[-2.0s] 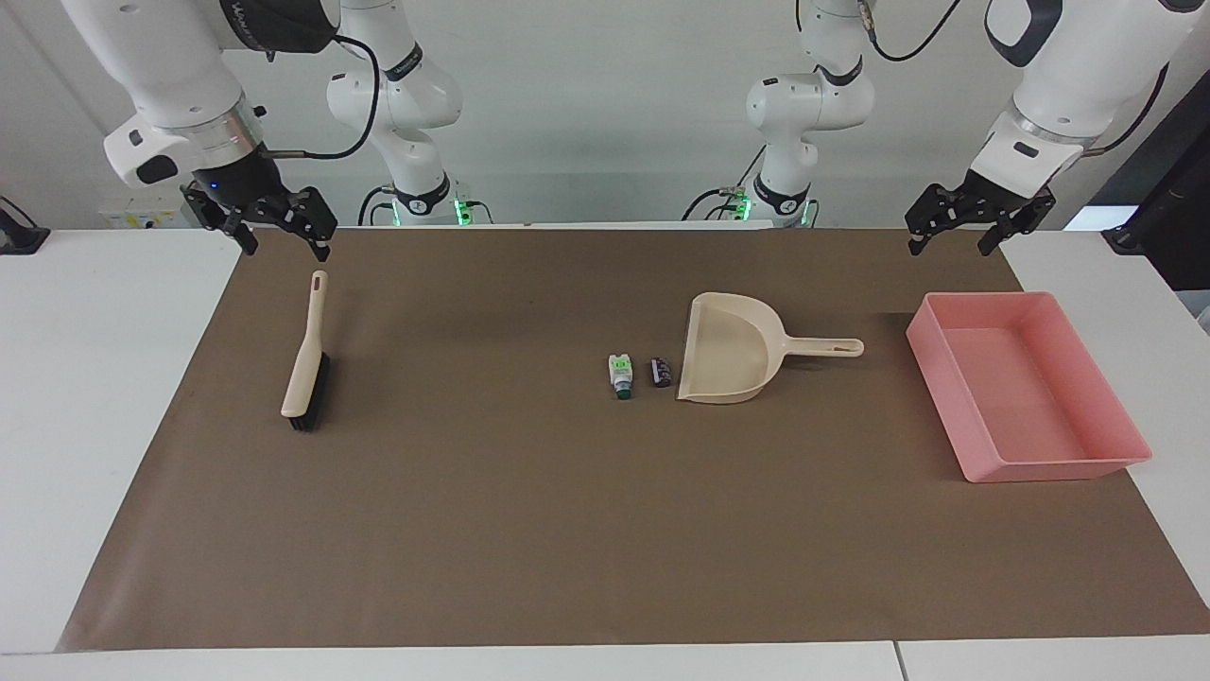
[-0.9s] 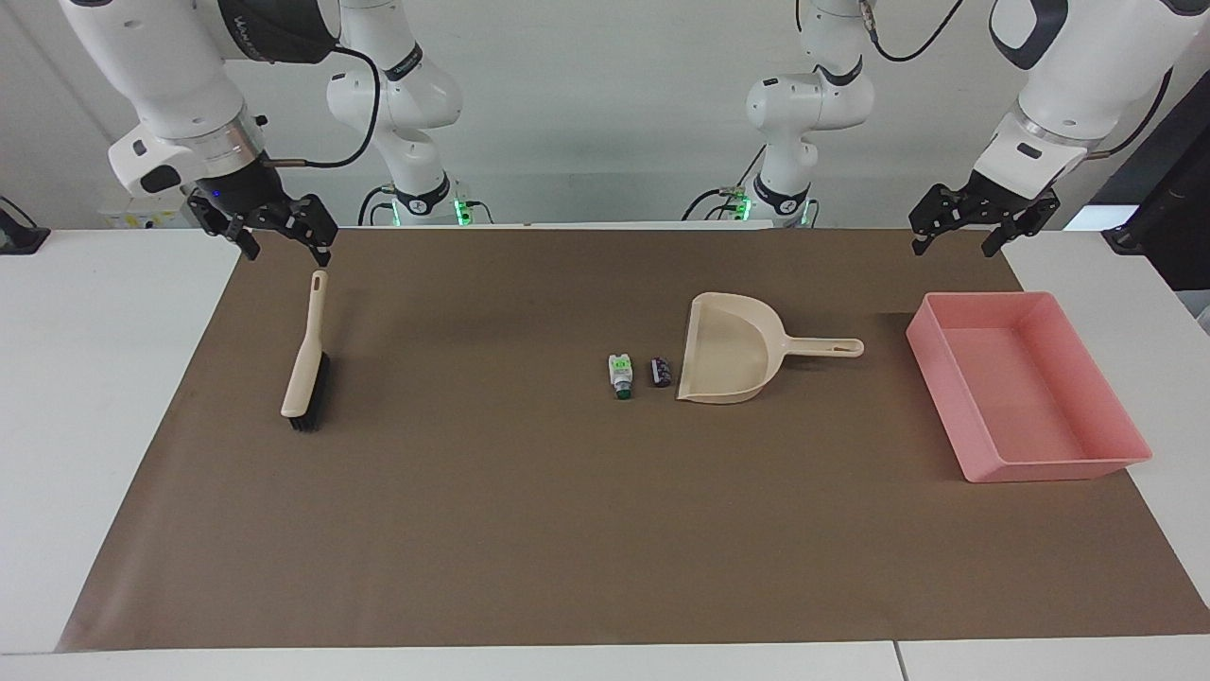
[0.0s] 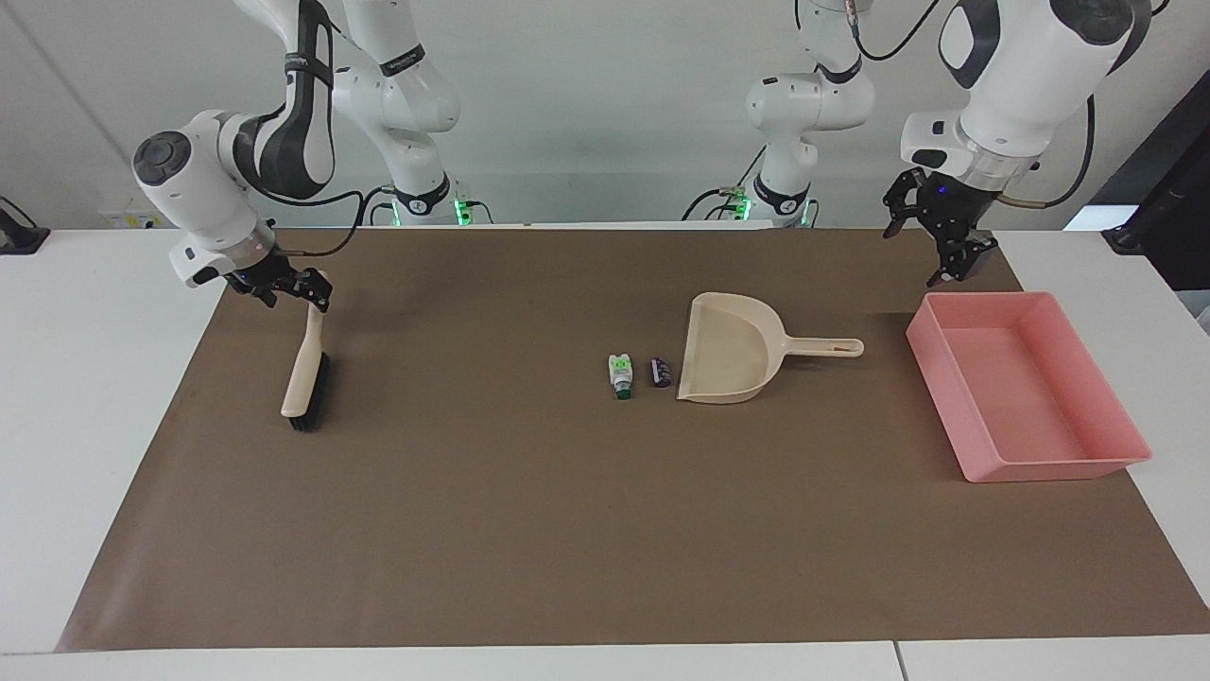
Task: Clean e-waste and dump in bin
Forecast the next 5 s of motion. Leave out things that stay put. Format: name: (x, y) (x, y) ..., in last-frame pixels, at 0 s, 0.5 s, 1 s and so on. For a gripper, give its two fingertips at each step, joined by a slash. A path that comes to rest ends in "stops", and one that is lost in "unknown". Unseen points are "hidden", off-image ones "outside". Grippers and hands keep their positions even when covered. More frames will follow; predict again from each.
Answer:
beige hand brush: (306, 359) (306, 359) (306, 359) (306, 359) (306, 359) (321, 356) (402, 340) (511, 328) (566, 343) (610, 349) (671, 331)
green and grey push-button switch: (620, 375) (620, 375) (620, 375) (620, 375) (620, 375) (620, 375) (620, 375) (620, 375) (620, 375) (635, 370) (690, 353)
small dark capacitor: (660, 373) (660, 373) (660, 373) (660, 373) (660, 373) (660, 373) (660, 373) (660, 373) (660, 373) (670, 373) (707, 375)
robot's left gripper: (894, 236)/(936, 280) (856, 271)/(875, 316) (819, 307)/(834, 347) (811, 326)/(824, 363) (810, 334)/(819, 363) (811, 340)/(815, 355) (832, 329)/(836, 345) (824, 332)/(828, 348) (814, 336)/(817, 351) stops
robot's right gripper: (274, 304)/(323, 308) (291, 307)/(336, 312) (293, 313)/(335, 317) (302, 317)/(340, 319) (316, 320)/(331, 321) (319, 317)/(332, 317) (404, 298)/(418, 297) (506, 281)/(520, 279) (549, 305)/(563, 303) (588, 308)/(600, 307) (650, 293)/(663, 290)

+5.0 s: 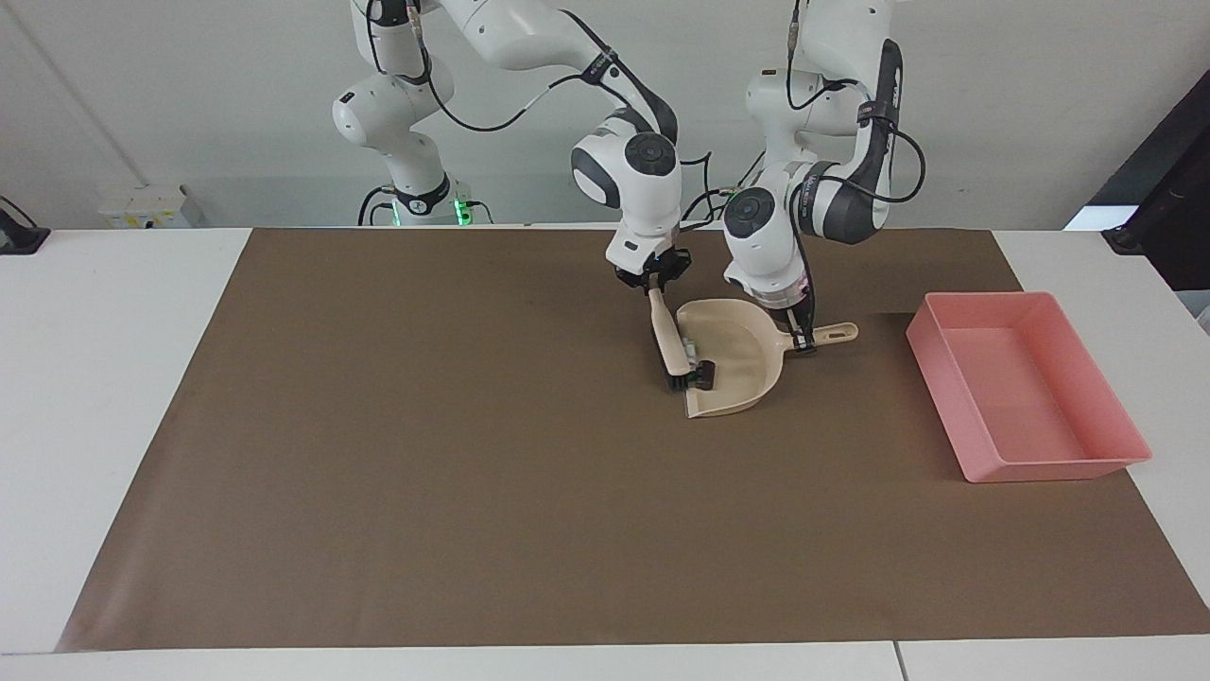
beige hand brush: (669, 331) (709, 321) (683, 297) (539, 334) (411, 367) (319, 373) stops
beige dustpan: (743, 354) (743, 354) (743, 356) (797, 349) (869, 338) (967, 328) (1069, 322) (1106, 325) (1125, 319) (1129, 307) (1003, 326)
green and grey push-button switch: (688, 354) (733, 346) (732, 346) (788, 338) (858, 325) (955, 315) (1050, 307) (1071, 312) (976, 354) stops
small dark capacitor: (705, 375) (758, 382) (757, 386) (818, 379) (894, 369) (1001, 354) (1105, 342) (1066, 346) hidden (959, 363) (959, 363)
robot's left gripper: (806, 334)/(810, 349) (805, 337)/(809, 351) (806, 342)/(810, 356) (859, 332)/(864, 348) (947, 315)/(954, 332) (1044, 295)/(1057, 311) (1147, 279)/(1163, 293) (1202, 275)/outside outside outside (1107, 280)/(1115, 298)
robot's right gripper: (647, 293)/(660, 291) (693, 282)/(706, 278) (669, 255)/(683, 253) (543, 280)/(558, 282) (412, 315)/(428, 316) (316, 326)/(331, 325) (312, 331)/(326, 330) (317, 333)/(331, 332) (311, 333)/(337, 331) (276, 339)/(335, 333) (261, 291)/(326, 295)

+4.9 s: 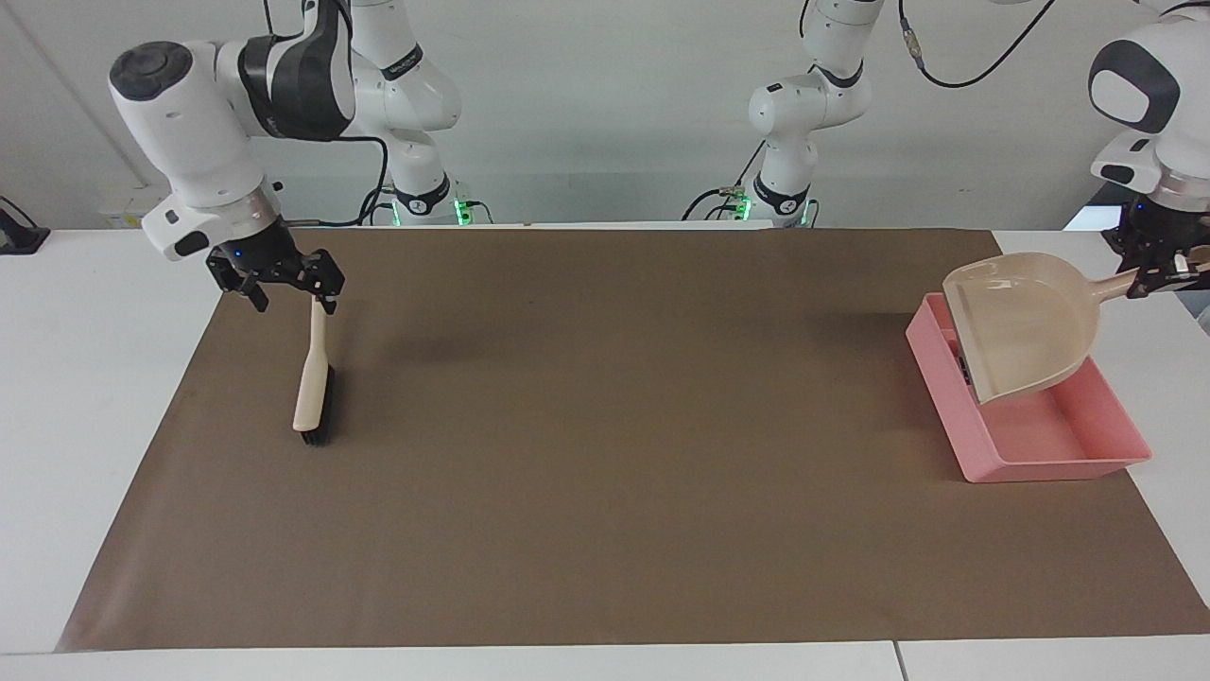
beige dustpan: (1034, 322) (874, 343) (798, 355) (741, 365) (719, 369) stops
robot's left gripper: (1133, 273)/(1142, 291) (948, 304)/(954, 320) (829, 318)/(834, 334) (806, 336)/(811, 352) (783, 349)/(787, 364) (800, 325)/(815, 356) (859, 289)/(912, 313) (888, 293)/(945, 296) (956, 279)/(1016, 275) (973, 260)/(1037, 255) (956, 260)/(1020, 256)
robot's right gripper: (265, 306)/(329, 309) (236, 251)/(305, 257) (244, 251)/(313, 256) (247, 245)/(315, 254) stops

